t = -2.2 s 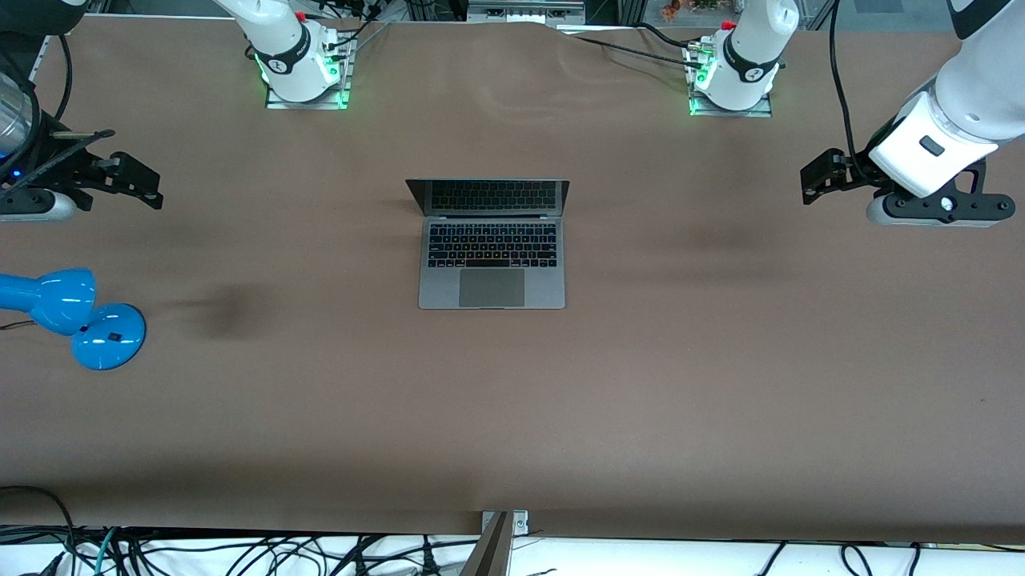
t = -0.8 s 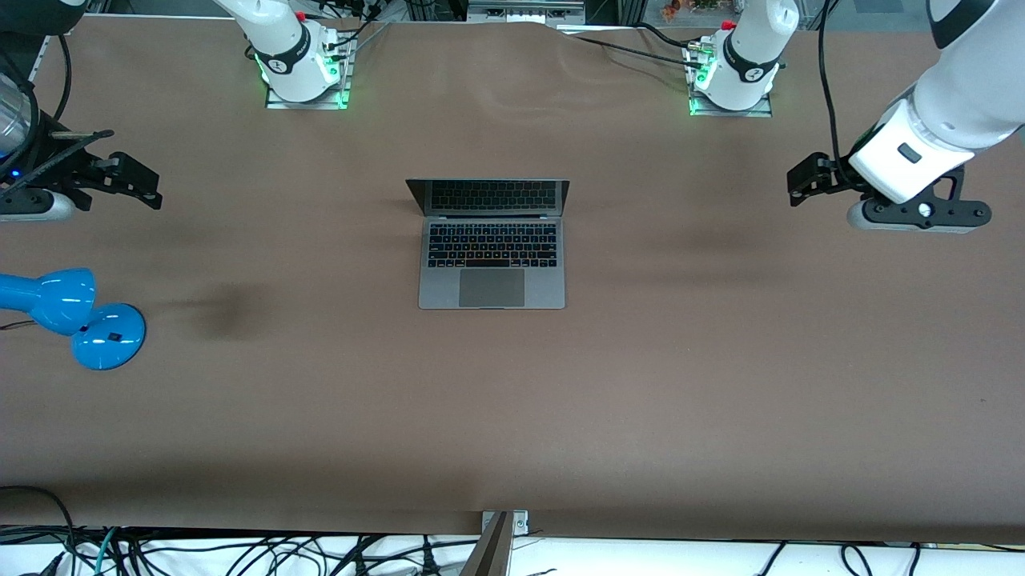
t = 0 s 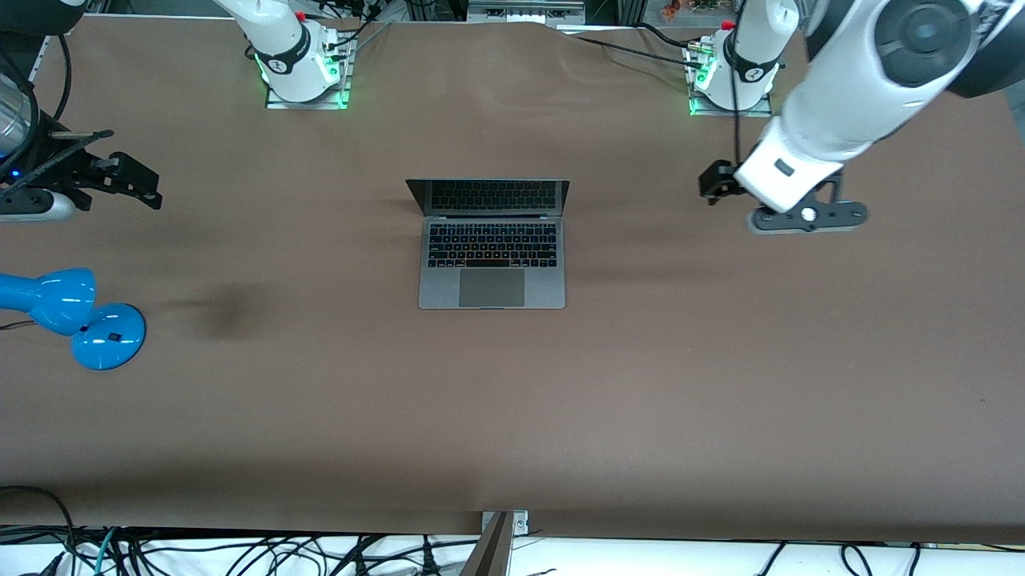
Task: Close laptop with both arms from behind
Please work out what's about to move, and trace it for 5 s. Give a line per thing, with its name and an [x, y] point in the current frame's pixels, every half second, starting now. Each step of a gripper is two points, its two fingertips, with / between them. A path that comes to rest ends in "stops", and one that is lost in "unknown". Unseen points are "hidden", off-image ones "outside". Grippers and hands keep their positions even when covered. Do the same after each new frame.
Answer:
robot's left gripper: [710, 199]/[771, 195] [645, 185]/[703, 177] [598, 160]/[654, 151] [564, 144]/[616, 137] [553, 135]/[577, 132] [559, 138]/[559, 138] [551, 154]/[551, 154] [549, 179]/[550, 179] [553, 190]/[553, 190] [548, 205]/[549, 205] [547, 227]/[547, 227]
robot's right gripper: [92, 205]/[156, 204] [103, 208]/[166, 206] [207, 189]/[265, 180] [310, 155]/[363, 156] [369, 117]/[405, 116] [413, 128]/[413, 128] [425, 151]/[425, 151] [426, 175]/[427, 175] [425, 197]/[426, 197] [426, 225]/[427, 225] [424, 250]/[424, 250]

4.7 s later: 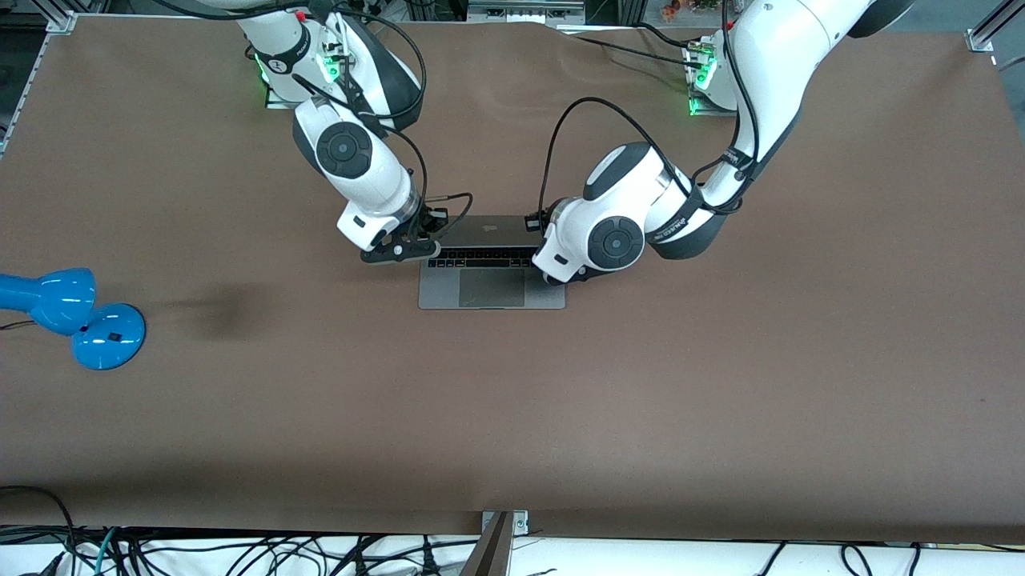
robot's left gripper: [548, 212]/[548, 211] [546, 240]/[546, 240] [550, 260]/[551, 260] [551, 272]/[551, 271] [551, 276]/[551, 276] [553, 281]/[554, 281] [553, 281]/[554, 281] [549, 287]/[577, 280] [564, 258]/[611, 248] [639, 229]/[694, 225] [758, 197]/[819, 198]
robot's right gripper: [425, 235]/[425, 235] [424, 257]/[425, 257] [421, 276]/[422, 276] [419, 293]/[419, 293] [425, 298]/[426, 298] [428, 303]/[429, 303] [417, 312]/[426, 311] [317, 309]/[362, 312] [220, 317]/[269, 317] [103, 266]/[165, 267] [59, 168]/[125, 172]

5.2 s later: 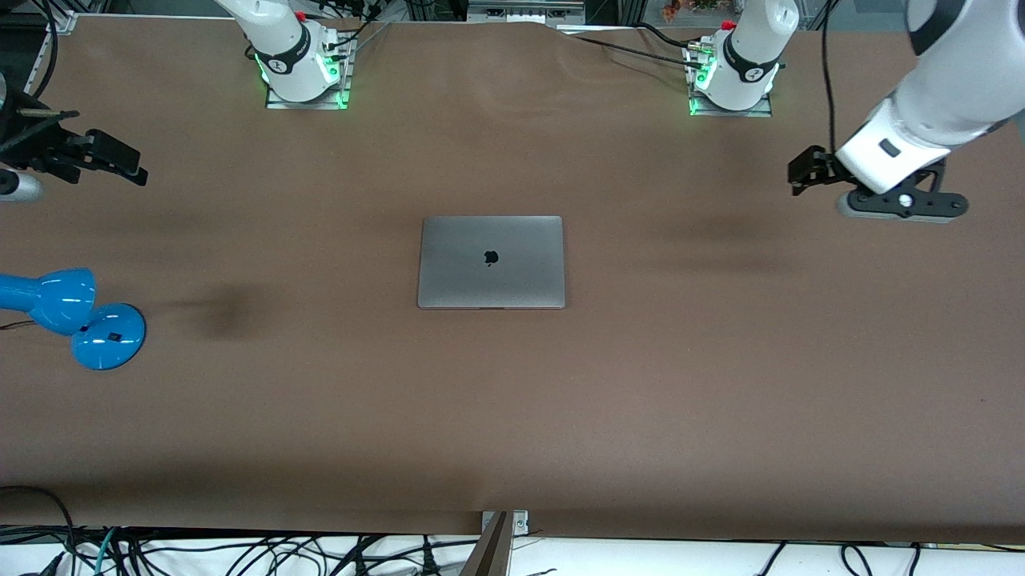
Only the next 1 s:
robot's left gripper: [794, 190]/[857, 194] [826, 195]/[889, 205] [826, 194]/[889, 204]

